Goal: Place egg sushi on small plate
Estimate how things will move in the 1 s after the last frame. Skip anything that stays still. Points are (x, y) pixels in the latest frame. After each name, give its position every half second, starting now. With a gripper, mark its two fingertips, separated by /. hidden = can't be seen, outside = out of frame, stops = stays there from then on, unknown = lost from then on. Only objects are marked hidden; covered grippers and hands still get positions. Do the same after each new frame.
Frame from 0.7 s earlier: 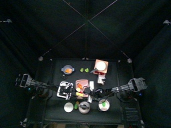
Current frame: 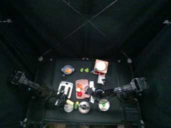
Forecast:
egg sushi: (70, 103) (69, 107) (70, 108)
robot's left gripper: (70, 100)/(67, 105) (70, 105)/(67, 110) (70, 106)/(67, 110)

